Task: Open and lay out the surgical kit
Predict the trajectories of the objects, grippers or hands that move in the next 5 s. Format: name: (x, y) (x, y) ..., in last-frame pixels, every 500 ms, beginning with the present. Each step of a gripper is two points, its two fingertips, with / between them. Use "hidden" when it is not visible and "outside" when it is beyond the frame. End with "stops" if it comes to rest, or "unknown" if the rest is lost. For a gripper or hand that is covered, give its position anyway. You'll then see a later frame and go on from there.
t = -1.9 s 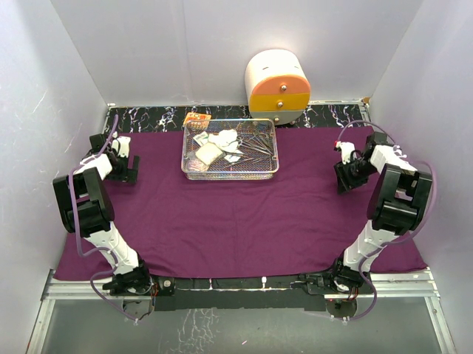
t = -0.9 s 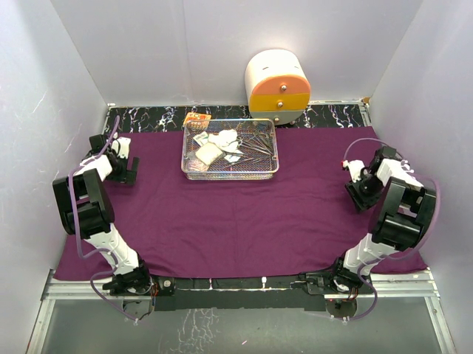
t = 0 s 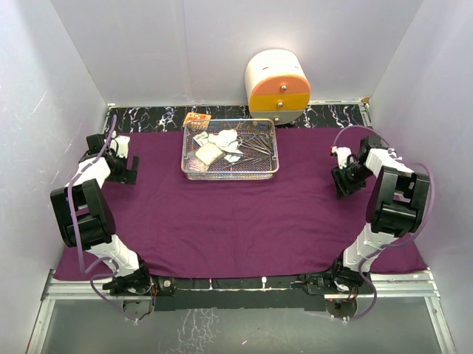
wire mesh tray: (230, 149) (230, 149) (230, 149) (230, 149) (230, 149) (222, 151) (207, 152) (194, 152) stops
clear bag of cream gauze: (208, 154) (208, 154) (208, 154) (208, 154) (207, 154) (200, 156) (186, 158) (173, 157) stops
clear packet with purple print: (197, 164) (197, 164) (197, 164) (197, 164) (197, 164) (189, 166) (175, 168) (162, 167) stops
large crumpled white wad: (224, 139) (224, 139) (224, 139) (224, 139) (224, 139) (217, 140) (204, 141) (190, 141) stops
small white wad: (232, 148) (232, 148) (232, 148) (232, 148) (231, 148) (224, 150) (211, 151) (197, 150) stops
long flat white sachet: (207, 144) (207, 144) (207, 144) (207, 144) (206, 144) (200, 145) (186, 147) (173, 147) stops
small white and green sachet: (233, 156) (233, 156) (233, 156) (233, 156) (232, 156) (226, 158) (212, 160) (199, 159) stops
steel surgical instruments: (253, 148) (253, 148) (253, 148) (253, 148) (253, 148) (246, 150) (233, 151) (220, 150) stops
robot's left gripper: (110, 178)/(134, 181) (96, 197)/(120, 200) (89, 201)/(113, 203) (135, 152)/(157, 156) (178, 138)/(194, 140) (184, 148)/(188, 148) (163, 152)/(167, 152) (152, 152)/(159, 151) (147, 132)/(164, 133) (166, 142)/(181, 147) (174, 156)/(180, 158)
robot's right gripper: (339, 198)/(346, 195) (352, 208)/(360, 204) (361, 209)/(370, 206) (301, 163)/(311, 156) (275, 149)/(285, 146) (265, 152)/(271, 151) (245, 156)/(250, 154) (233, 155)/(240, 152) (251, 149)/(260, 144) (277, 168)/(286, 162) (277, 168)/(286, 162)

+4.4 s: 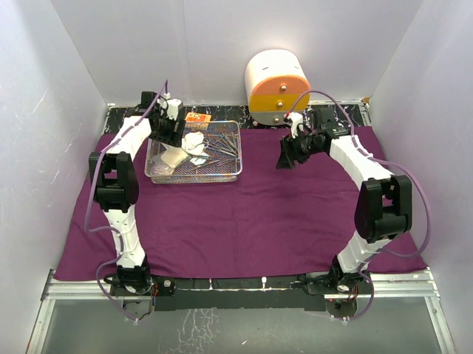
clear bag of cream gauze: (173, 157) (174, 158) (174, 159) (175, 159) (175, 159) (176, 159) (176, 159) (176, 159) (176, 158) (173, 173) (169, 202)
robot's left gripper: (166, 141)/(181, 146) (174, 155)/(180, 158) (174, 151)/(178, 152) (165, 141)/(174, 143) (175, 155)/(180, 157) (177, 155)/(178, 156) (172, 144)/(174, 144) (174, 151)/(182, 155) (179, 155)/(180, 155) (169, 143)/(170, 144) (170, 198)/(171, 198)

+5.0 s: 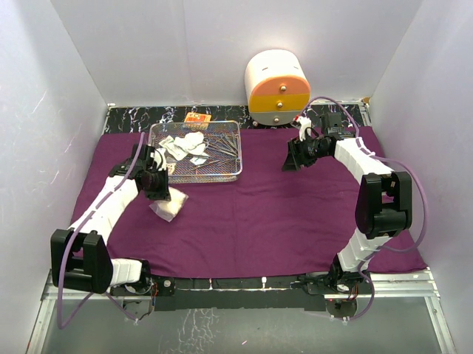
clear packet with purple print: (162, 167) (162, 167) (162, 167) (162, 167) (162, 167) (162, 167) (162, 167) (163, 168) (164, 173) (165, 178) (168, 199)
robot's left gripper: (170, 198)/(171, 198) (171, 203)/(173, 202) (163, 190)/(177, 188) (157, 155)/(173, 159) (156, 160)/(171, 165) (156, 163)/(170, 169) (158, 166)/(169, 170) (163, 166)/(165, 167) (165, 156)/(166, 156) (164, 174)/(165, 174) (169, 200)/(170, 200)

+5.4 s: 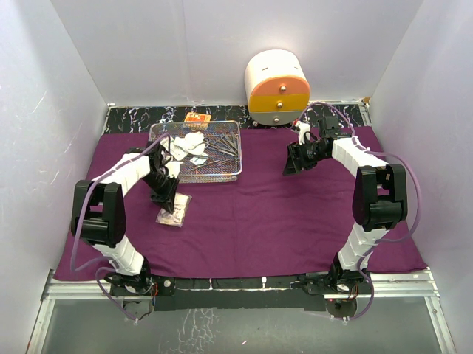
large crumpled white wad: (190, 141) (190, 141) (190, 141) (190, 141) (190, 141) (190, 141) (190, 141) (190, 137) (186, 135) (168, 158) (144, 192)
robot's left gripper: (172, 212)/(174, 212) (168, 207)/(178, 208) (160, 166)/(178, 173) (166, 145)/(184, 150) (169, 136)/(184, 139) (178, 137)/(193, 139) (183, 142)/(193, 143) (188, 142)/(190, 142) (185, 130)/(188, 131) (159, 157)/(162, 158) (141, 193)/(144, 194)
robot's right gripper: (284, 173)/(293, 169) (284, 175)/(293, 171) (283, 175)/(293, 171) (283, 175)/(293, 171) (290, 173)/(300, 167) (290, 177)/(300, 171) (290, 178)/(300, 172) (290, 178)/(300, 172) (290, 178)/(300, 172) (293, 176)/(303, 171) (293, 174)/(304, 168)

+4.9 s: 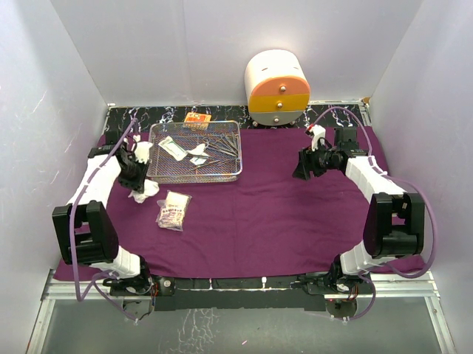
small white wad: (197, 150) (197, 150) (197, 150) (197, 150) (197, 150) (197, 150) (197, 150) (197, 150) (190, 144) (184, 138) (152, 176)
robot's left gripper: (140, 190)/(144, 191) (142, 198)/(145, 199) (133, 188)/(149, 191) (153, 149)/(169, 154) (184, 137)/(197, 143) (190, 137)/(203, 144) (192, 143)/(203, 148) (195, 147)/(200, 149) (196, 147)/(197, 147) (191, 136)/(192, 137) (156, 173)/(157, 173)

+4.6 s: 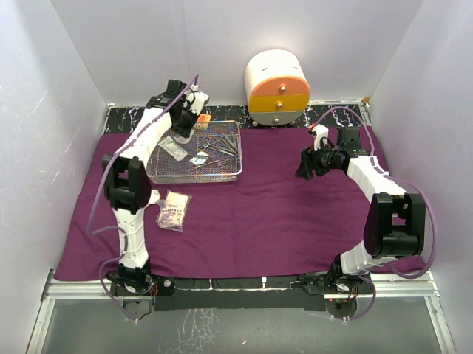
small white wad: (183, 137) (147, 182) (142, 200) (145, 212) stops
robot's left gripper: (188, 136)/(189, 137) (151, 179)/(152, 179) (147, 201)/(148, 202) (143, 201)/(153, 206) (148, 160)/(163, 165) (168, 149)/(181, 152) (177, 150)/(191, 154) (172, 146)/(187, 150) (171, 146)/(186, 150) (172, 150)/(178, 151) (173, 152)/(175, 152)

